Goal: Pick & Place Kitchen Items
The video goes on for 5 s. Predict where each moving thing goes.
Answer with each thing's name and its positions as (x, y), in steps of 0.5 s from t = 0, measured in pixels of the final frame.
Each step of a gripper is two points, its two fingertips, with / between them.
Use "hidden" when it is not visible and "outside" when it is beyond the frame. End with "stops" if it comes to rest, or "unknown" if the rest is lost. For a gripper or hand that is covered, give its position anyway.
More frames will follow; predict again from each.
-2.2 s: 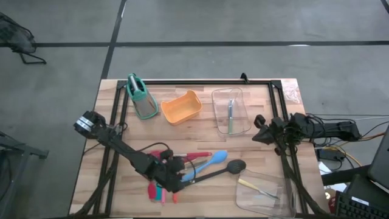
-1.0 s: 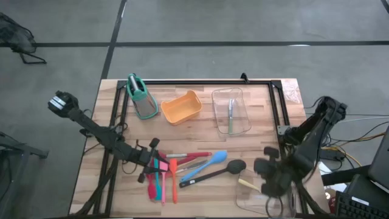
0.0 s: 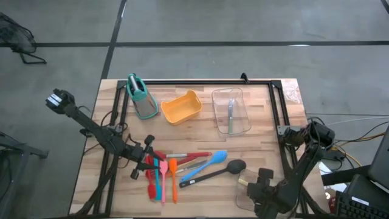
robot's right gripper: (255, 193)/(256, 185) (250, 193)/(251, 187) (251, 193)/(251, 188) (248, 196)/(248, 190) (248, 196)/(247, 188) (252, 192)/(250, 186) (250, 193)/(248, 186) (254, 190)/(250, 184) (258, 187)/(257, 181) (261, 188)/(263, 185) (261, 188)/(261, 188)

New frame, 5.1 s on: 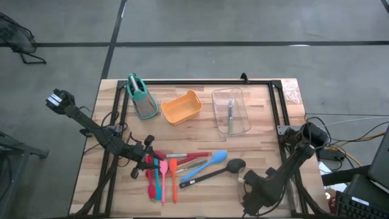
yellow-handled knife: (258, 185) (258, 185) (258, 182) (256, 182) (256, 182) (255, 182) (255, 183) (254, 187) stops
robot's right gripper: (260, 188)/(261, 188) (260, 188)/(260, 188) (260, 189)/(260, 189) (255, 187)/(259, 184) (252, 187)/(259, 181) (251, 185)/(256, 180) (254, 185)/(255, 185) (256, 186)/(256, 186) (250, 192)/(251, 191) (248, 195)/(254, 188) (248, 192)/(253, 185)

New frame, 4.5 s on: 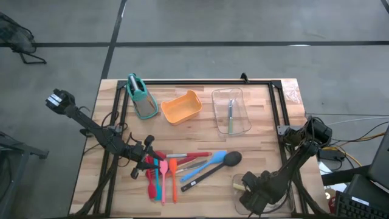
yellow-handled knife: (253, 191) (252, 189) (252, 188) (253, 187) (253, 182) (255, 173) (241, 133) (235, 108) (232, 114) (230, 115) (228, 114)
robot's right gripper: (248, 195)/(254, 188) (248, 192)/(253, 185) (251, 188)/(251, 188) (252, 189)/(252, 188) (256, 188)/(257, 187) (256, 173)/(256, 172) (239, 131)/(240, 130) (231, 104)/(232, 103) (227, 108)/(228, 108) (226, 111)/(230, 108) (224, 127)/(228, 121)

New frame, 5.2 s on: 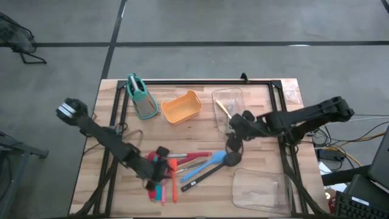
black serving spoon: (215, 169) (215, 169) (216, 169) (221, 166) (226, 162) stops
orange spatula: (174, 179) (174, 179) (174, 178) (174, 177) (177, 176) (187, 176) (202, 171) (207, 170) (209, 170) (205, 169) (201, 169)
robot's left gripper: (174, 171)/(172, 177) (176, 177)/(173, 183) (176, 173)/(173, 178) (175, 175)/(175, 176) (175, 173)/(174, 173) (185, 173)/(185, 174) (200, 168)/(200, 169) (205, 167)/(205, 169) (207, 168)/(207, 169) (199, 166)/(199, 167) (198, 165)/(198, 166)
robot's right gripper: (226, 134)/(229, 128) (227, 139)/(229, 135) (227, 137)/(228, 135) (228, 138)/(229, 136) (227, 141)/(228, 139) (229, 152)/(230, 149) (234, 160)/(234, 158) (233, 161)/(233, 161) (220, 167)/(220, 165) (219, 172)/(220, 161) (218, 174)/(219, 164)

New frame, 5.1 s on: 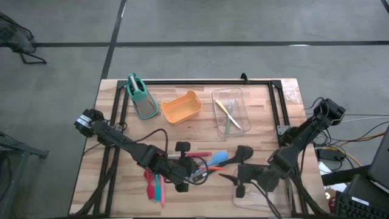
orange spatula: (200, 168) (200, 169) (205, 168) (232, 172) (263, 177) (269, 181) (261, 188) (257, 189) stops
robot's left gripper: (199, 165)/(199, 166) (199, 165)/(199, 167) (200, 163)/(200, 167) (200, 162)/(200, 171) (199, 162)/(199, 170) (195, 166)/(195, 175) (191, 174)/(191, 183) (189, 174)/(188, 183) (184, 172)/(183, 180) (164, 169)/(163, 177) (155, 166)/(153, 173)
robot's right gripper: (219, 174)/(219, 164) (219, 171)/(219, 169) (220, 170)/(220, 169) (240, 172)/(240, 171) (269, 174)/(270, 173) (278, 181)/(278, 181) (271, 187)/(271, 186) (263, 187)/(264, 183) (258, 186)/(261, 176) stops

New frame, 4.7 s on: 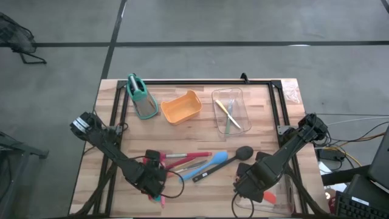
pink silicone brush: (162, 184) (162, 184) (162, 184) (162, 184) (164, 183) (167, 182) (170, 180) (171, 179) stops
robot's left gripper: (157, 166)/(156, 174) (159, 168)/(157, 176) (165, 179)/(161, 186) (164, 176)/(160, 182) (164, 175)/(161, 180) (166, 174)/(164, 178) (168, 175)/(166, 178) (169, 175)/(169, 176) stops

